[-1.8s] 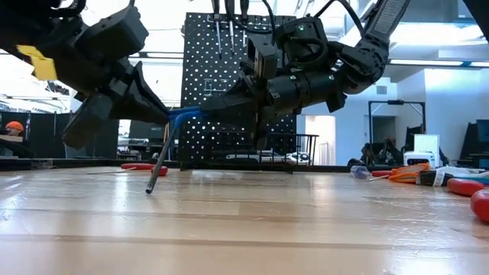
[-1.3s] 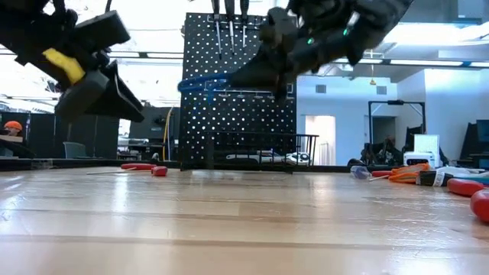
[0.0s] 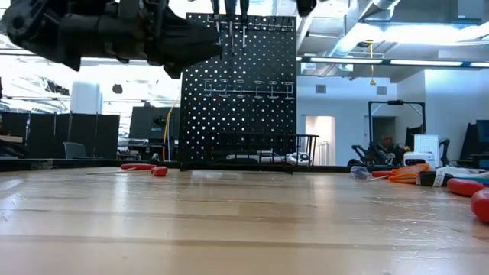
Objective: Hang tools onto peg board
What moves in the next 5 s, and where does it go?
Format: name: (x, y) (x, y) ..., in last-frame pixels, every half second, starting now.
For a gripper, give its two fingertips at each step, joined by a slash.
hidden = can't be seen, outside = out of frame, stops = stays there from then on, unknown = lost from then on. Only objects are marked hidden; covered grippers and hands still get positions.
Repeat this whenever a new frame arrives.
blue T-handle hex key: (229, 23) (222, 34) (222, 37) (226, 35) (215, 20) (211, 9) (223, 6) (246, 9) (263, 16) (270, 28) (272, 34)
robot's left gripper: (223, 51)/(221, 40) (230, 47)/(227, 36) (228, 43)/(228, 41) (228, 46)/(228, 46) (220, 27)/(220, 27) (217, 17)/(217, 17) (216, 9)/(216, 9) (202, 49)/(203, 43) (190, 94)/(190, 89) (197, 116)/(198, 113) (200, 111)/(201, 107)
robot's right gripper: outside outside outside (263, 30)/(261, 39) (207, 70)/(211, 82) (205, 65)/(207, 70) (202, 53)/(203, 55) (229, 50)/(229, 50) (261, 43)/(261, 43) (267, 53)/(267, 53) (269, 53)/(269, 53)

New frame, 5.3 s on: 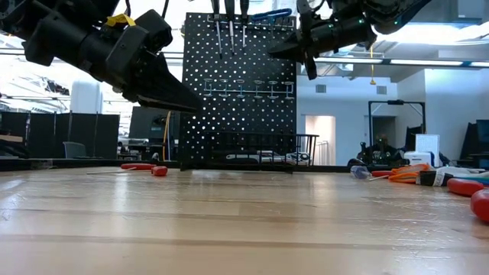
robot's right gripper: (270, 54)/(270, 54) (274, 58)/(274, 58) (271, 50)/(271, 51) (269, 43)/(269, 44) (267, 37)/(267, 38) (270, 50)/(270, 51) (271, 45)/(274, 57) (285, 14)/(287, 25) (291, 17)/(295, 25) (282, 12)/(287, 18) (279, 18)/(283, 23)

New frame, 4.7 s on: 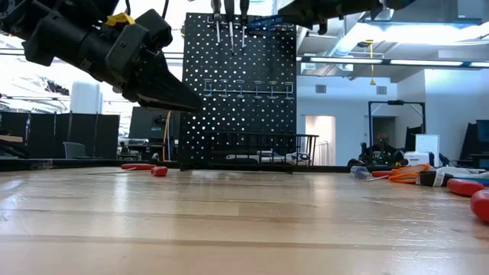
blue T-handle hex key: (270, 41) (269, 42) (269, 42) (269, 42) (269, 42) (269, 42) (269, 42) (269, 42) (269, 42) (267, 42) (271, 25)
robot's right gripper: (278, 13)/(283, 19) (277, 11)/(280, 15) (282, 0)/(285, 1) (283, 13)/(283, 13) outside (330, 58)/(333, 61) (368, 166)/(379, 163) (286, 87)/(293, 91) (273, 58)/(280, 61) (259, 63)/(263, 64) (267, 44)/(267, 45)

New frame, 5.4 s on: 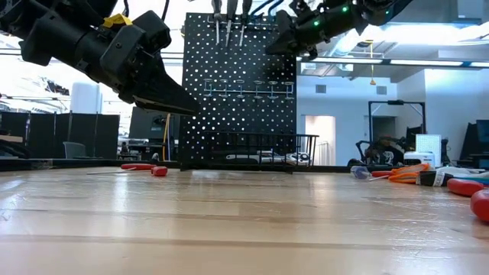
blue T-handle hex key: (272, 23) (285, 22) (297, 27) (288, 37) (285, 36) (285, 40) (285, 44) stops
clear-handled screwdriver: (361, 173) (361, 173) (361, 173) (361, 173) (361, 173) (361, 173) (361, 173) (361, 173) (361, 173) (360, 173) (320, 95)
robot's right gripper: (267, 51)/(267, 51) (262, 46)/(262, 46) (286, 37)/(286, 38) (277, 42)/(277, 42) (275, 39)/(275, 40) (280, 54)/(280, 55) (282, 66)/(283, 77) (308, 71)/(312, 85) (349, 149)/(364, 150) (355, 178)/(363, 177) (328, 141)/(332, 142)

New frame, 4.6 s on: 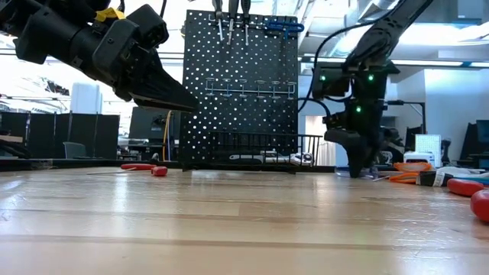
clear-handled screwdriver: (359, 173) (306, 67) (283, 3) hidden hidden hidden hidden hidden hidden (258, 3) (254, 7)
robot's left gripper: (197, 109)/(197, 105) (197, 110)/(197, 106) (216, 71)/(217, 67) (253, 3)/outside (284, 16)/(288, 6) (284, 0)/outside outside (276, 10)/(276, 10) (264, 21)/(264, 21) (261, 34)/(261, 34) (256, 45)/(256, 45)
robot's right gripper: (355, 176)/(360, 175) (302, 97)/(305, 101) outside outside outside outside outside outside outside stops

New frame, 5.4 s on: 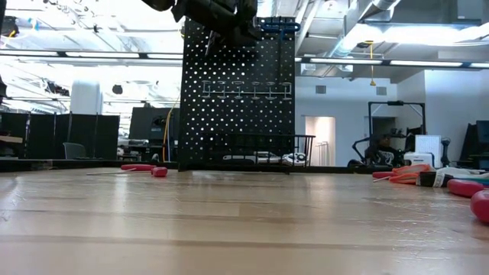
robot's left gripper: (253, 52)/(259, 47) (253, 57)/(260, 52) (255, 55)/(262, 51) (253, 62)/(263, 54) (250, 55)/(260, 51) (252, 45)/(263, 38) (253, 31)/(263, 24) (250, 16)/(260, 8) (249, 28)/(259, 22) (252, 30)/(260, 25) (209, 40)/(213, 37)
robot's right gripper: outside outside outside outside outside outside outside outside outside (283, 2)/(287, 8) (253, 24)/(259, 28)

